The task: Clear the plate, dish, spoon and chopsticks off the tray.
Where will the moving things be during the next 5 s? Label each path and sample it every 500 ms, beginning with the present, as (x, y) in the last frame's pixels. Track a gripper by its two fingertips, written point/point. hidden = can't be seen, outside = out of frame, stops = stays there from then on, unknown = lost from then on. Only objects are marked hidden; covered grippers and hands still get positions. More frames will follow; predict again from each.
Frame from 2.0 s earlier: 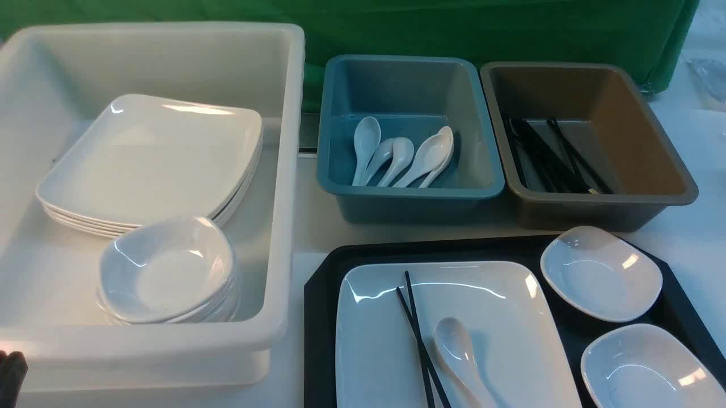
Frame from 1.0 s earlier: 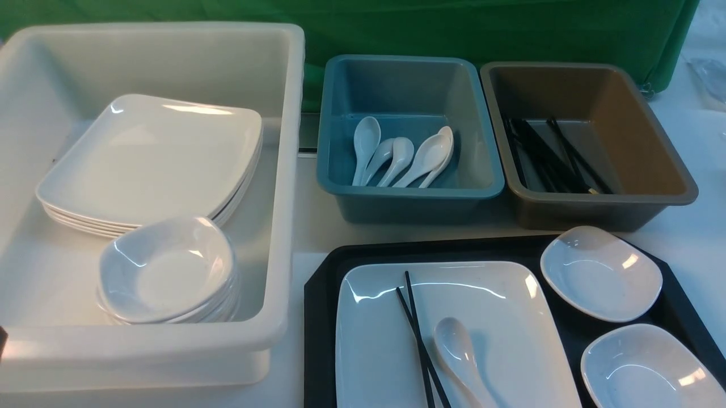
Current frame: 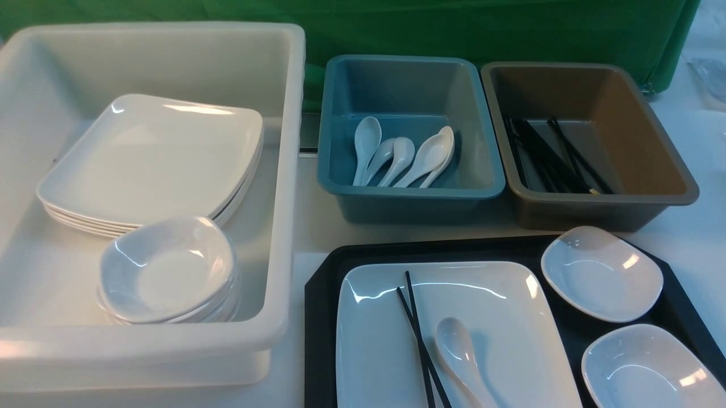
pair of black chopsticks: (425, 356) (425, 356) (425, 356) (425, 356) (424, 358) (391, 363) (521, 282) (569, 136) (578, 123) (574, 159) (573, 159)
robot's left gripper: outside (91, 221)/(93, 221) (164, 273)/(164, 273) (160, 268)/(160, 269) (157, 267)/(158, 267) (161, 258)/(162, 258) (160, 257)/(162, 258) (180, 233)/(181, 233) (188, 244)/(190, 244) (251, 254)/(252, 254) (431, 348)/(432, 349)
robot's right gripper: outside outside (513, 374)/(526, 365) outside/(455, 406) outside outside (493, 339)/(506, 334) (597, 89)/(609, 91) (554, 141)/(565, 143) (609, 159)/(629, 158) outside

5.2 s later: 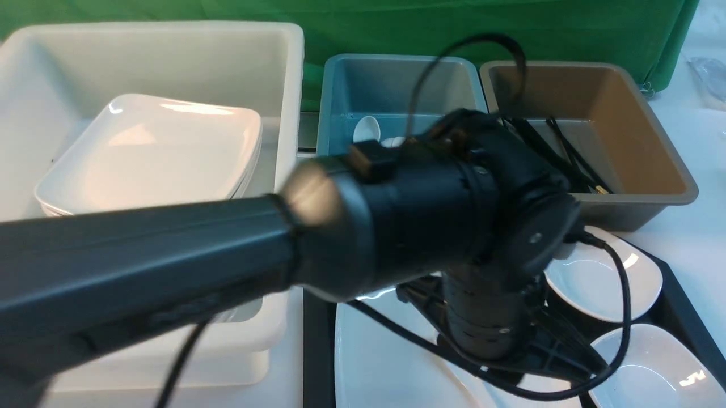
white soup spoon: (464, 363) hidden hidden (482, 346) (430, 146) (422, 137) (425, 147) stops
small white dish: (655, 379) (655, 379) (655, 379) (655, 379) (655, 379) (655, 379) (655, 379) (655, 379) (657, 378) (660, 365) (622, 245)
robot's left gripper: (477, 359)/(491, 367) (464, 389)/outside outside (462, 407)/outside (421, 157)/(423, 157) (386, 130)/(397, 131) (370, 64)/(379, 66) (223, 62)/(225, 63) (136, 172)/(138, 172) (132, 165)/(133, 165) (62, 142)/(64, 143)
robot's right gripper: outside outside outside outside outside outside (675, 303)/(697, 294) outside/(647, 405) outside (632, 399)/(639, 393) (648, 270)/(654, 267)

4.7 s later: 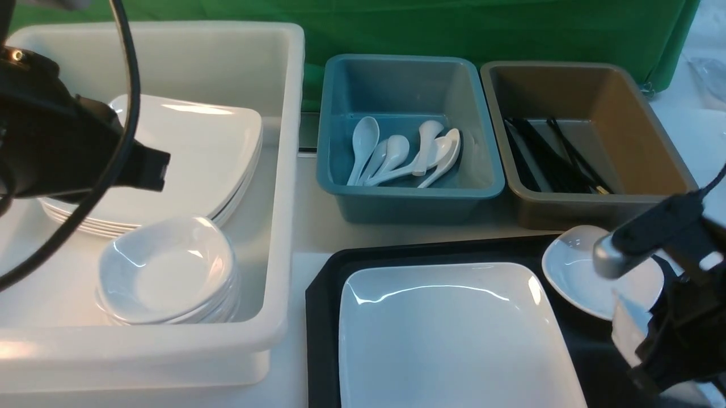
small white dish: (661, 357) (596, 170) (255, 151) (160, 215) (161, 258) (163, 264) stops
small white dish: (602, 273) (602, 273) (602, 273) hidden (602, 273) (602, 273) (602, 273) (602, 273) (616, 276) (577, 185) (353, 105)
robot's left gripper: (129, 162)/(131, 162) outside outside outside outside (24, 167)/(26, 167) (82, 180)/(84, 180) (82, 178)/(84, 179) (82, 178)/(84, 179) (82, 178)/(84, 178) (27, 159)/(30, 159)
robot's right gripper: (650, 360)/(655, 356) (598, 183)/(604, 179) (238, 134)/(244, 128) (132, 245)/(136, 238) (136, 274)/(163, 227) (464, 64)/(466, 62) (618, 291)/(640, 274) (585, 320)/(612, 293) (583, 306)/(590, 299) (597, 216)/(602, 213) (343, 81)/(349, 76)

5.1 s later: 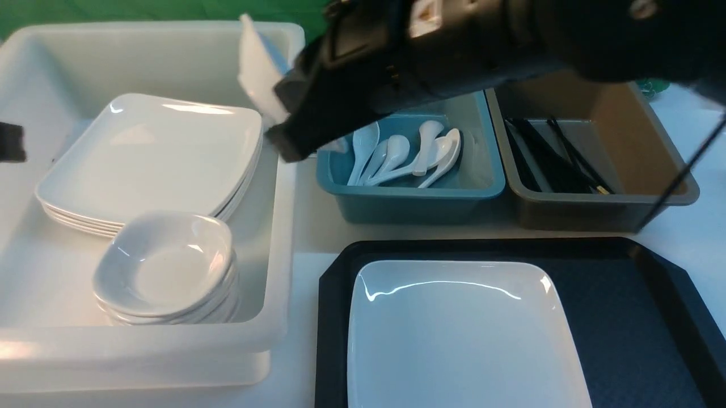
small white dish: (286, 93) (157, 227) (162, 260) stops
white square plate: (465, 347) (465, 347) (465, 347) (465, 347) (465, 347) (465, 347) (475, 330) (499, 287) (523, 245) (481, 138) (330, 44)
robot's left gripper: outside outside outside outside (49, 180)/(51, 180) (54, 185)/(56, 185) (53, 185)/(55, 185) (47, 183)/(49, 183) (43, 180)/(45, 180) (22, 182)/(25, 182) outside
robot's right gripper: (286, 98)/(292, 92) (148, 240)/(153, 233) (141, 287)/(175, 237) (425, 113)/(428, 111) (563, 261)/(570, 259) (523, 283)/(560, 279) (526, 293)/(543, 290) (550, 247)/(558, 245) (602, 172)/(608, 170) outside outside

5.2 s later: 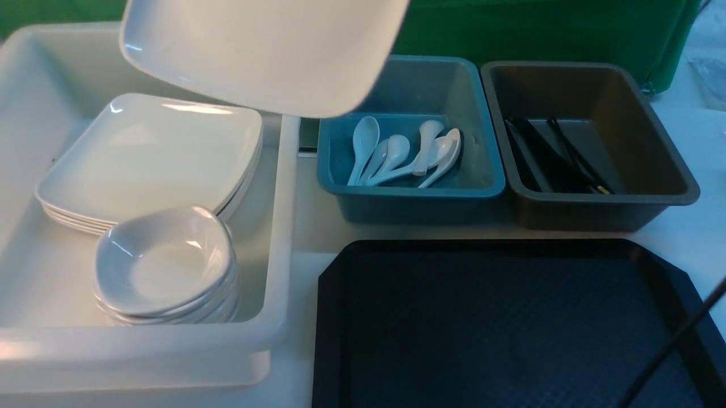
white square plate: (270, 6) (149, 29) (138, 69) (155, 105) (164, 114) (155, 130) (147, 146) (142, 155) stops
robot's left gripper: outside outside outside outside outside outside outside outside outside (40, 85)/(42, 85) (8, 103)/(10, 103)
robot's right gripper: outside outside (243, 2)/(248, 3) (250, 60)/(255, 60) (245, 62)/(263, 64) (241, 65)/(266, 68) (249, 91)/(275, 92) (275, 83)/(288, 78) (423, 32)/(425, 30) (539, 51)/(542, 49) (637, 101)/(639, 98)

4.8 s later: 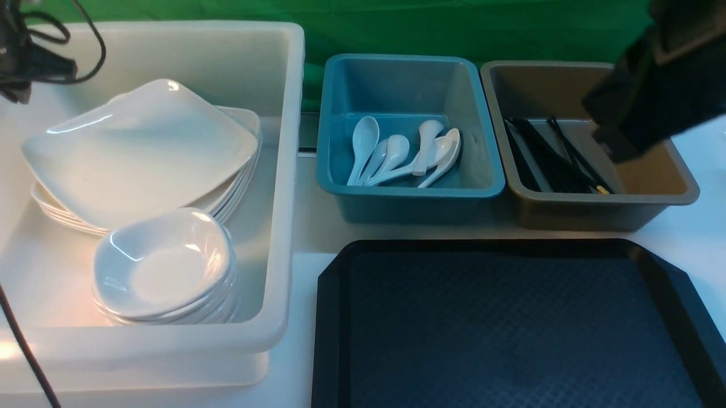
robot's left gripper: (14, 94)/(16, 94) (11, 124)/(12, 124) (18, 154)/(20, 154) outside (37, 127)/(38, 127) (54, 144)/(56, 145) (66, 173)/(67, 173) (36, 168)/(37, 168) (48, 119)/(50, 120) (30, 170)/(32, 170) (41, 163)/(42, 163)
robot's right gripper: (600, 104)/(603, 102) (660, 89)/(662, 87) (657, 82)/(660, 80) (653, 70)/(655, 68) (649, 60)/(652, 57) (642, 38)/(645, 35) (641, 34)/(644, 31) (637, 18)/(640, 15) (636, 12)/(639, 9) stops

